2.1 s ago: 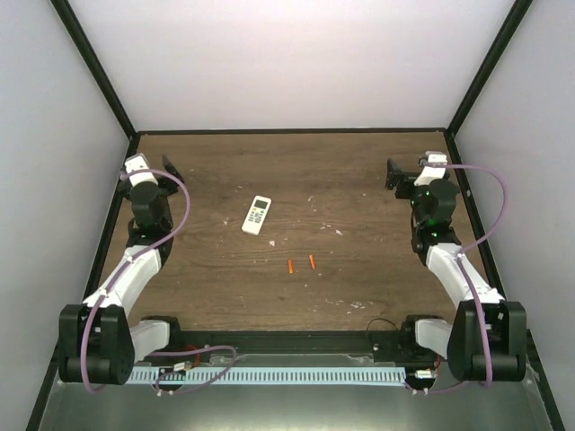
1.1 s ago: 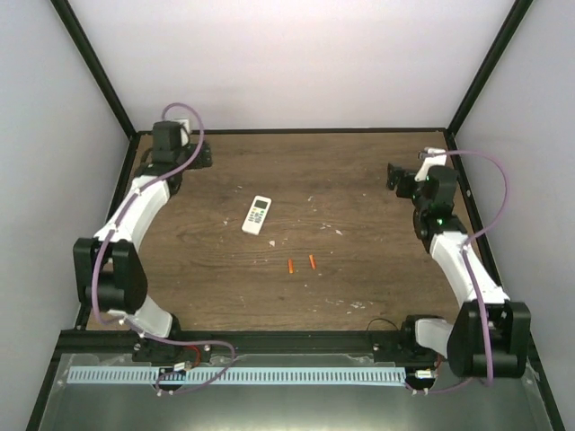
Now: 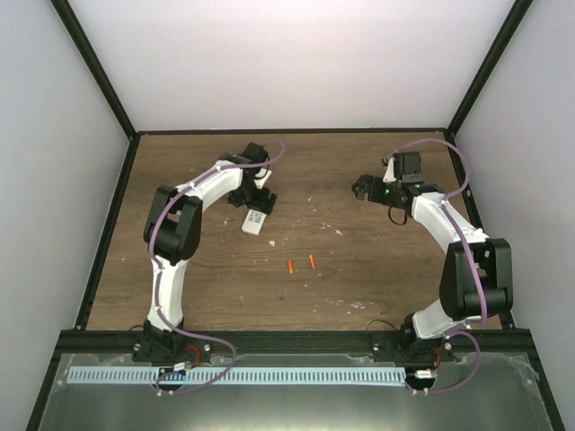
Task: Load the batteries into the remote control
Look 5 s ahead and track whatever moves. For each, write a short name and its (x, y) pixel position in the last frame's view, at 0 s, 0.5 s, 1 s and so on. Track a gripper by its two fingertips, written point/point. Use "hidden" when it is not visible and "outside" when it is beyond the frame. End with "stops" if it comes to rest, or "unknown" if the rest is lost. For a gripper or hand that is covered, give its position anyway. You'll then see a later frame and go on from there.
white remote control: (257, 215) (257, 215) (256, 215) (264, 216) (280, 208) (290, 205) (291, 204) (291, 203) (290, 203) (295, 202) (312, 195)
robot's left gripper: (243, 204)/(270, 211) (245, 203)/(269, 213) (252, 204)/(267, 211) (259, 206)/(274, 211) (272, 188)/(288, 186) (281, 200)/(297, 197) (284, 193)/(299, 188) (282, 192)/(297, 186) (282, 193)/(297, 187) (277, 192)/(299, 182) (251, 180)/(266, 161)
robot's right gripper: (355, 188)/(385, 194) (353, 190)/(383, 197) (353, 190)/(383, 197) (347, 195)/(376, 201) (304, 203)/(325, 205) (292, 206)/(308, 207) (290, 212)/(300, 212) (290, 210)/(296, 210) (293, 212)/(296, 212) (297, 212)/(300, 212) (320, 201)/(324, 199)

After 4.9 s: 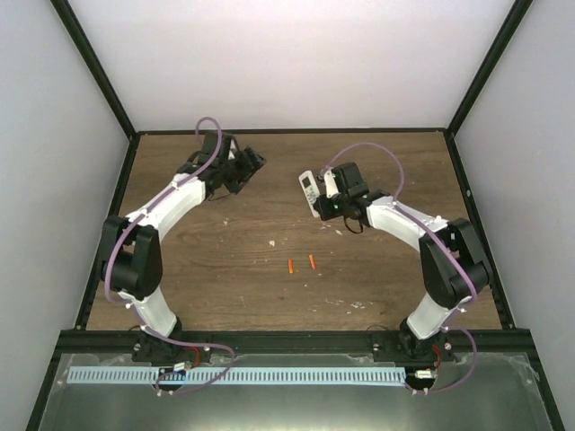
white remote control: (312, 193) (314, 203) (302, 199) (296, 198) (294, 197) (295, 195) (297, 194) (298, 193) (295, 194) (294, 203) (293, 206)
white battery cover: hidden hidden hidden hidden hidden hidden hidden (310, 203) (308, 207) (306, 218) (305, 222)
robot's left gripper: (249, 178)/(266, 161) (261, 191)/(272, 170) (276, 198)/(284, 176) (277, 196)/(284, 180) (279, 192)/(285, 182) (283, 187)/(285, 183) (285, 187)/(287, 183) (285, 183)/(287, 180) (278, 179)/(280, 177) (282, 190)/(283, 189) (283, 193)/(284, 192)
robot's right gripper: (316, 206)/(320, 204) (322, 208)/(325, 205) (313, 205)/(315, 202) (308, 203)/(310, 200) (308, 202)/(309, 199) (307, 201)/(310, 197) (303, 206)/(315, 190) (294, 208)/(316, 184) (305, 228)/(331, 199) (301, 242)/(323, 212) (302, 236)/(319, 213)

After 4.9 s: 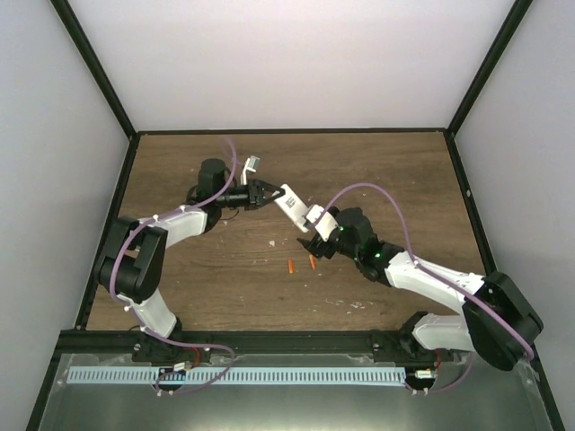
white remote control: (293, 207) (293, 206) (293, 206) (291, 208) (274, 195) (267, 187) (267, 189) (267, 190) (262, 217) (251, 233) (240, 241)
white battery cover: (305, 222) (305, 222) (305, 222) (302, 224) (303, 235) (309, 242) (328, 224) hidden hidden hidden hidden
robot's left gripper: (283, 193)/(284, 192) (284, 192)/(285, 192) (284, 192)/(285, 191) (281, 193)/(283, 192) (266, 186)/(268, 184) (254, 175)/(256, 174) (254, 177)/(255, 176) (254, 177)/(255, 176) (253, 202)/(254, 201) (237, 228)/(238, 227) (224, 235)/(226, 234)
robot's right gripper: (300, 237)/(319, 212) (304, 231)/(314, 216) (304, 231)/(315, 216) (303, 233)/(312, 219) (303, 238)/(312, 224) (313, 248)/(322, 235) (332, 231)/(344, 222) (337, 228)/(358, 221) (324, 233)/(344, 224) (295, 248)/(312, 240) (286, 264)/(297, 260)

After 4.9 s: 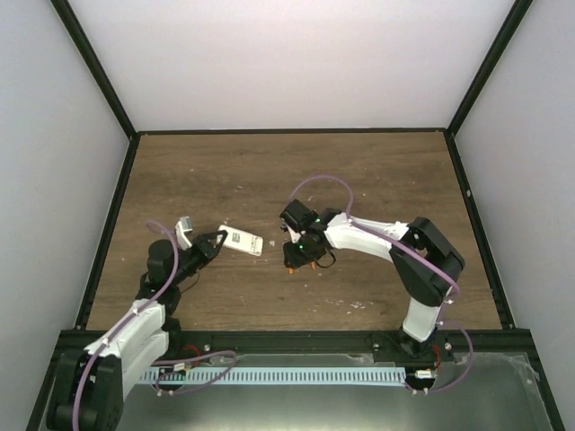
white remote control: (240, 241) (237, 247) (237, 248) (237, 247) (237, 247) (239, 246) (249, 227) (267, 204) (279, 198) (276, 200) (275, 202)
orange battery: (290, 266) (290, 266) (290, 266) (292, 267) (292, 267) (293, 267) (302, 260) (299, 221) (296, 214) (300, 202) (298, 201)
robot's left gripper: (225, 234)/(227, 233) (222, 241)/(224, 239) (222, 243)/(224, 241) (223, 241)/(224, 239) (223, 241)/(225, 239) (224, 240)/(225, 238) (232, 224)/(234, 222) (250, 197)/(251, 195) (262, 192)/(263, 190) (259, 195)/(259, 193) (258, 199)/(259, 196)
robot's right gripper: (287, 264)/(300, 259) (284, 263)/(292, 260) (285, 264)/(292, 262) (288, 267)/(294, 265) (286, 265)/(292, 263) (288, 263)/(292, 261) (300, 260)/(302, 260) (296, 213)/(297, 213) (295, 205)/(296, 204) (303, 192)/(304, 192) (300, 190)/(301, 190)

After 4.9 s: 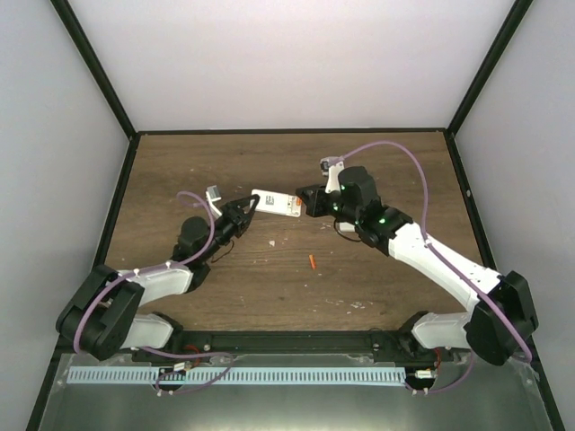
robot's right gripper: (300, 190)/(302, 190) (297, 193)/(298, 193) (294, 192)/(297, 192) (293, 195)/(298, 194) (287, 193)/(297, 192) (312, 173)/(327, 175) (307, 179)/(315, 185) (301, 181)/(306, 190) (298, 183)/(301, 191) stops

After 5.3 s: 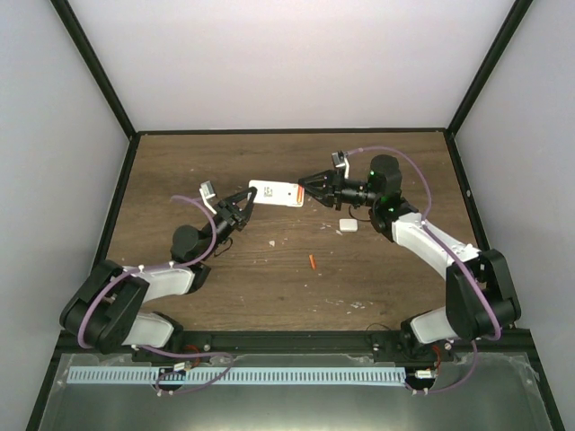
white remote control: (276, 193) (276, 194) (278, 196) (275, 197) (266, 198) (257, 194) (254, 191) (253, 191) (253, 192) (254, 204) (259, 207)
orange battery: (300, 193) (300, 196) (301, 199) (298, 200) (288, 200) (279, 194) (277, 191) (276, 191) (275, 192) (276, 204) (280, 207)
robot's left gripper: (257, 191)/(256, 189) (257, 191)/(257, 190) (259, 193)/(258, 191) (259, 192)/(259, 191) (248, 195)/(248, 193) (239, 190)/(239, 188) (237, 189)/(237, 187) (236, 189)/(236, 187) (236, 190)/(237, 188) (236, 203)/(236, 201) (242, 205)/(242, 203)
robot's right gripper: (301, 183)/(302, 187) (300, 186)/(301, 188) (301, 190)/(302, 192) (302, 191)/(305, 194) (320, 189)/(330, 191) (318, 249)/(329, 248) (311, 262)/(319, 261) (311, 266)/(318, 264) (314, 265)/(316, 265) (295, 215)/(296, 215) (283, 213)/(285, 213)

